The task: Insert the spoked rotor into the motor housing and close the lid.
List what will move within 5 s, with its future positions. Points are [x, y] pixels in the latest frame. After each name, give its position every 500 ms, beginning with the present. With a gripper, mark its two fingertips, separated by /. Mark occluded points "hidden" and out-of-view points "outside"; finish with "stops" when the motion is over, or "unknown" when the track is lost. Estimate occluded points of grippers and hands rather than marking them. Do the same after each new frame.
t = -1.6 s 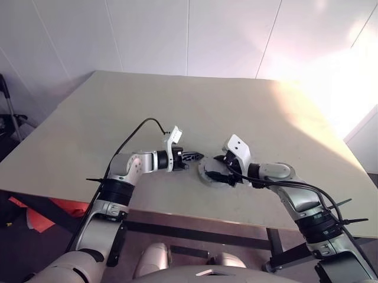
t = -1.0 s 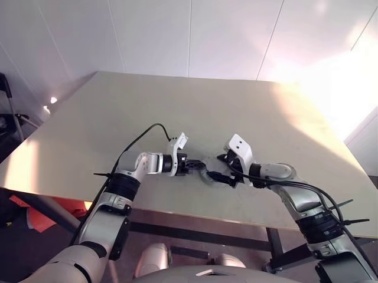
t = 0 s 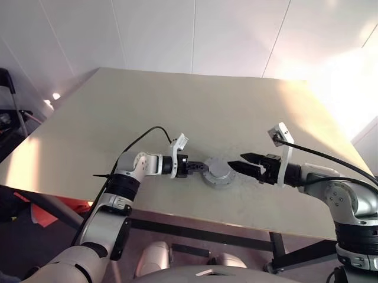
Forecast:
grey round motor housing with lid: [219, 173] [215, 171] [211, 170] [207, 157] [204, 139] [200, 120] [195, 118] [189, 121] [179, 122] [161, 126] [142, 130]
left gripper: [209, 167]/[206, 170] [205, 165]/[202, 168] [201, 162]/[199, 166] [195, 153]/[193, 159] [189, 141]/[186, 148] [182, 128]/[180, 138] [183, 122]/[182, 133] [185, 118]/[184, 130] [178, 116]/[176, 128] [160, 120]/[159, 131] [143, 124]/[142, 134]
right gripper: [227, 163]/[240, 155] [217, 163]/[226, 162] [207, 164]/[212, 169] [204, 152]/[207, 159] [203, 132]/[205, 141] [202, 111]/[204, 123] [197, 109]/[199, 121] [191, 112]/[194, 123] [190, 111]/[194, 122] [194, 110]/[198, 119] [199, 110]/[202, 116]

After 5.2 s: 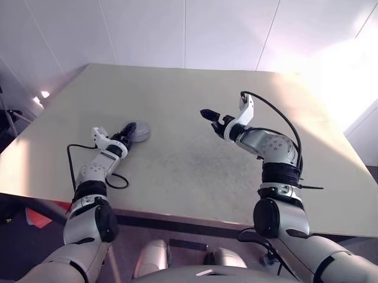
left gripper: [135, 123]/[135, 133] [102, 98]/[101, 107] [178, 143]/[165, 131] [182, 145]/[169, 133] [184, 145]/[172, 134] [183, 142]/[170, 132] [181, 140]/[169, 129] [181, 138]/[167, 127] [180, 136]/[166, 126] stops
right gripper: [200, 111]/[203, 116] [200, 114]/[202, 120] [234, 138]/[253, 128] [232, 140]/[249, 129] [230, 141]/[247, 130] [230, 140]/[247, 130] [230, 140]/[247, 129] [229, 138]/[246, 128] [228, 137]/[245, 126] stops

